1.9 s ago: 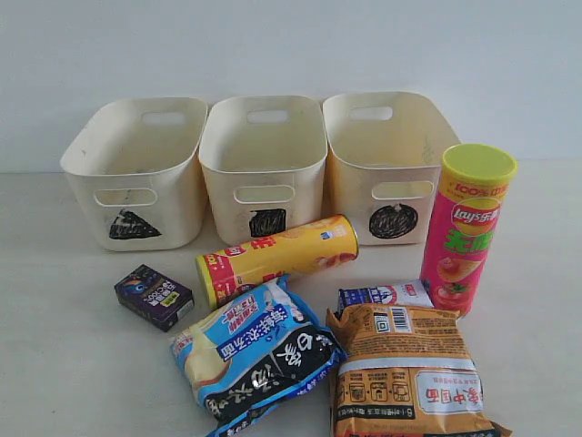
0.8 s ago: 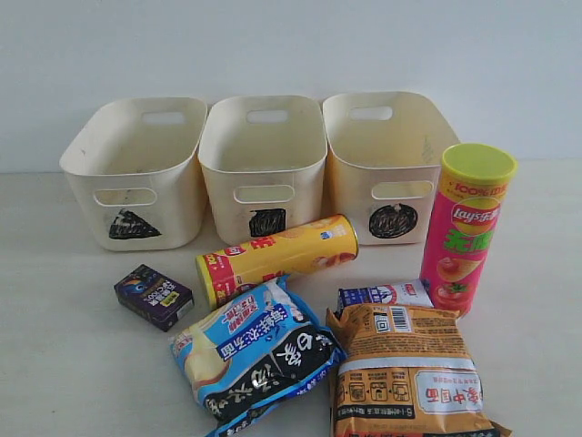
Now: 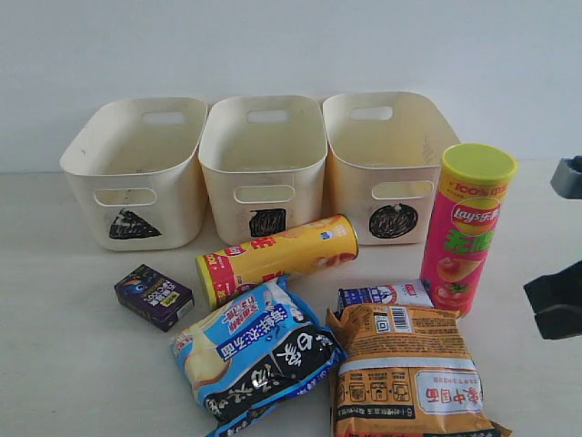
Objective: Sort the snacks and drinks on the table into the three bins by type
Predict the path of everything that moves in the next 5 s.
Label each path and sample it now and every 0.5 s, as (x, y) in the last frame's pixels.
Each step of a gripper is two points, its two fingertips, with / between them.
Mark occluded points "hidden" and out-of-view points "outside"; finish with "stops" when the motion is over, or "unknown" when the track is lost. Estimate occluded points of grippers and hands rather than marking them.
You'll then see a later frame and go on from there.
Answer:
orange noodle packet: (409, 375) (409, 375) (409, 375) (406, 376) (398, 378) (391, 380) (379, 385) (373, 360) (360, 259) (349, 140) (358, 68)
blue noodle packet: (255, 354) (255, 354) (255, 354) (253, 354) (248, 354) (243, 353) (232, 353) (220, 356) stops
robot's right gripper: (546, 326)/(546, 326) (517, 340)/(518, 340) (439, 339)/(504, 350) (428, 356)/(491, 370) (415, 360)/(473, 375) (392, 361)/(443, 381) (390, 382)/(418, 391) (388, 352)/(412, 359) (385, 283)/(409, 291) (359, 104)/(379, 117) (362, 57)/(379, 72)

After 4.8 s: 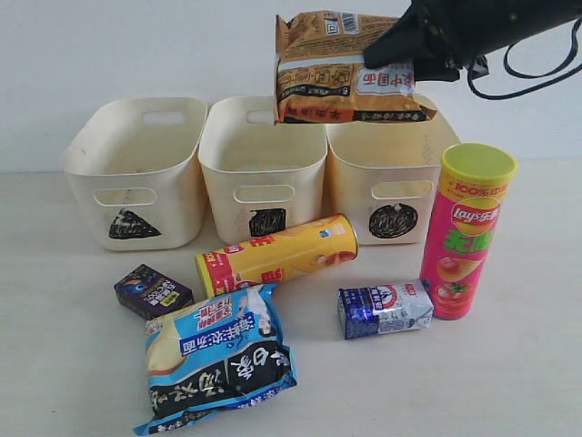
orange noodle packet: (347, 69) (375, 67) (380, 112) (386, 157) (388, 175) stops
robot's right gripper: (364, 59)/(382, 75) (386, 61)/(407, 69) (406, 88)/(429, 92) (400, 99)/(432, 105) (401, 77)/(440, 83) (455, 67)/(455, 67) (464, 55)/(464, 55) (421, 122)/(421, 122) (257, 216)/(257, 216) (242, 293)/(243, 293) (212, 305)/(276, 279)

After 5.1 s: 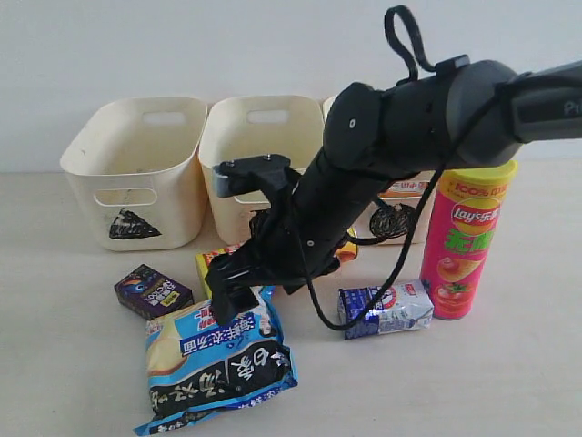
blue noodle packet: (217, 357) (214, 361) (210, 365) (211, 363) (220, 335) (245, 279) (315, 171) (368, 86) (383, 84) (391, 120) (392, 147)
yellow Lay's chip can: (276, 257) (277, 258) (278, 259) (278, 258) (280, 262) (284, 269) (288, 278) (291, 282) (287, 276) stops
robot's right gripper: (214, 316)/(277, 290) (223, 339)/(282, 314) (209, 351)/(270, 332) (221, 342)/(250, 335) (219, 319)/(243, 311) (246, 252)/(269, 250) (321, 144)/(341, 149) (385, 69)/(403, 76) (399, 66)/(418, 69) (396, 86)/(432, 90) (410, 69)/(437, 69)

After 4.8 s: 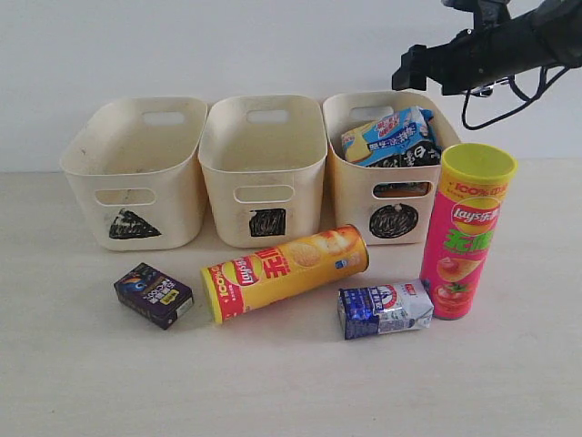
robot's right gripper: (393, 83)/(437, 89) (447, 50)/(447, 50) (462, 42)/(462, 42) (499, 38)/(499, 38) (560, 60)/(560, 60) (539, 137)/(539, 137) (571, 169)/(571, 169) (493, 227)/(566, 214) (428, 241)/(518, 226) (408, 223)/(493, 206) (409, 213)/(493, 195)

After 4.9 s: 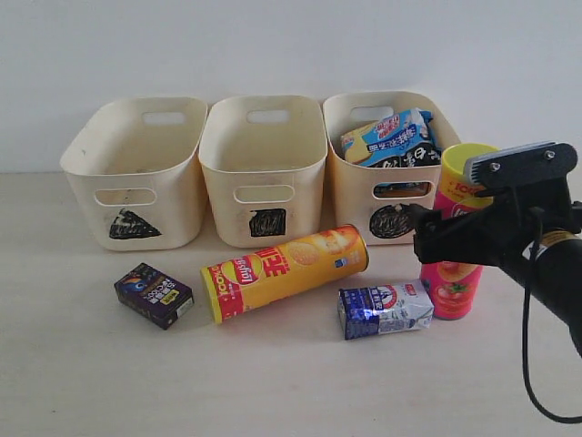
pink Lay's chip can: (465, 231) (462, 230) (473, 198) (344, 142) (225, 95) (159, 82) (129, 73) (134, 83) (149, 130) (150, 170) (155, 180)
robot's right gripper: (411, 214)/(496, 196) (424, 207)/(477, 198) (434, 173)/(491, 160) (340, 64)/(402, 50) (169, 62)/(232, 45) (110, 55)/(169, 39) (80, 43)/(135, 23) (99, 75)/(147, 53) (99, 84)/(156, 59) (95, 76)/(142, 54) (130, 126)/(130, 126)

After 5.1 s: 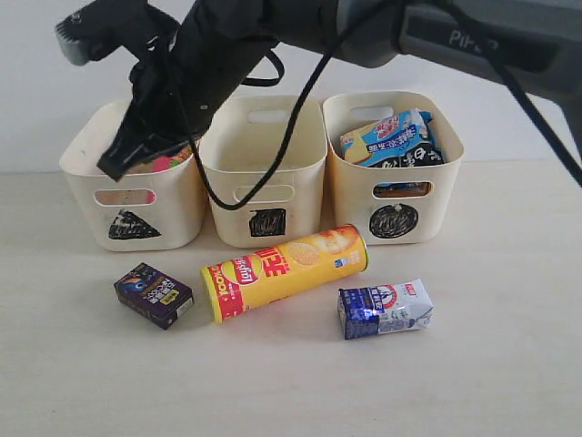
yellow Lay's chip can: (285, 272) (285, 272) (285, 272) (285, 272) (286, 273) (286, 274) (285, 261) (271, 242) (207, 203) (131, 146) (105, 74)
robot's right gripper: (142, 153)/(142, 153) (199, 225)/(199, 225) (252, 275)/(234, 227) (261, 307)/(238, 250) (268, 317)/(242, 262) (260, 309)/(241, 269) (261, 306)/(243, 266) (240, 265)/(228, 219) (193, 235)/(202, 183) (62, 139)/(104, 95) (27, 7)/outside

